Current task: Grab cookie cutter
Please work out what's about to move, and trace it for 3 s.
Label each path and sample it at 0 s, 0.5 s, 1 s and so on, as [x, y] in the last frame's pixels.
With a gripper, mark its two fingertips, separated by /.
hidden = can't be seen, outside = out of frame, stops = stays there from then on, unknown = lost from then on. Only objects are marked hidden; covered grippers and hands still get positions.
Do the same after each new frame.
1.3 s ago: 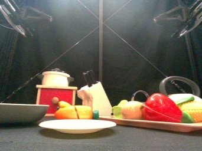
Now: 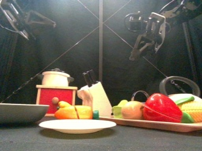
metal cookie cutter with handle: [140, 104] [140, 104] [140, 104] [139, 102] [138, 98] [136, 95] [134, 92]
left gripper: [56, 26]/[54, 24] [54, 28]/[53, 26] [53, 28]/[52, 27] stops
right gripper: [131, 60]/[134, 60] [135, 78]/[135, 78] [137, 92]/[135, 90] [137, 95]/[134, 94] [136, 92]/[133, 91] [134, 88]/[132, 87] [132, 85]/[129, 84]

